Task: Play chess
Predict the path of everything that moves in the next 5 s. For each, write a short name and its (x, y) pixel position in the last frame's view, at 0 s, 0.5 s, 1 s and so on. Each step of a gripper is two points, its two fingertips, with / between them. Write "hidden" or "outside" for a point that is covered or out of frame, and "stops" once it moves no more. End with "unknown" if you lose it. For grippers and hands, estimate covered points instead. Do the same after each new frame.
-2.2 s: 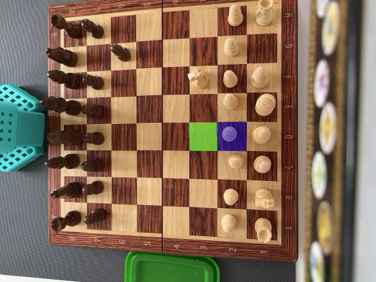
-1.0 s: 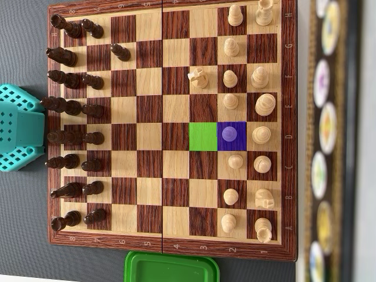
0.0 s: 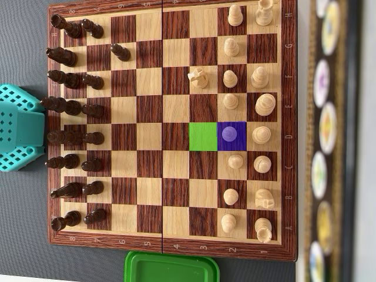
gripper: outside outside outside outside outside (31, 115)/(26, 144) (68, 117)/(66, 137) (82, 113)/(82, 131) (112, 115)/(113, 133) (166, 117)/(167, 134) (201, 119)/(203, 136)

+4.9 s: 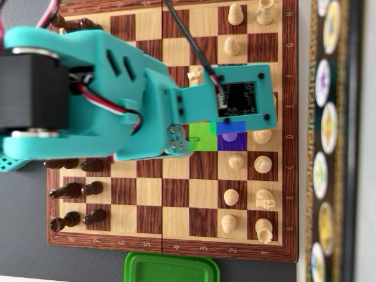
gripper: (194, 119)/(196, 136) (219, 118)/(220, 135) (227, 120)/(229, 135) (227, 126)/(228, 142) (232, 126)/(233, 142) (241, 133)/(241, 149) (231, 134)/(231, 149) (235, 134)/(236, 149) (237, 134)/(238, 150) (237, 134)/(237, 137) (233, 133)/(233, 136)

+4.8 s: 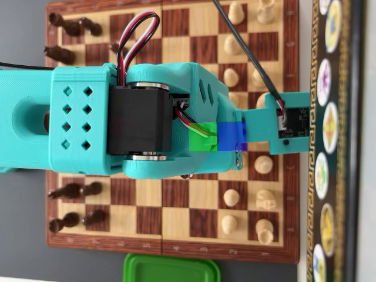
gripper: (237, 134)/(237, 137) (221, 133)/(221, 135) (201, 132)/(201, 134) (205, 132)/(205, 135) (204, 132)/(204, 135) (204, 132)/(204, 135) (204, 129)/(204, 136) (204, 127)/(205, 135) (205, 126)/(206, 140) (208, 126)/(210, 141) (161, 137)/(161, 154)

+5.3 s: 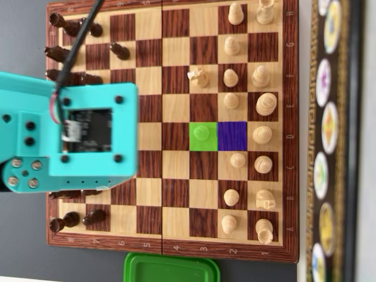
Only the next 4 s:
gripper: (137, 141)/(136, 159) (148, 143)/(146, 163) (121, 141)/(115, 167) outside outside outside outside outside outside

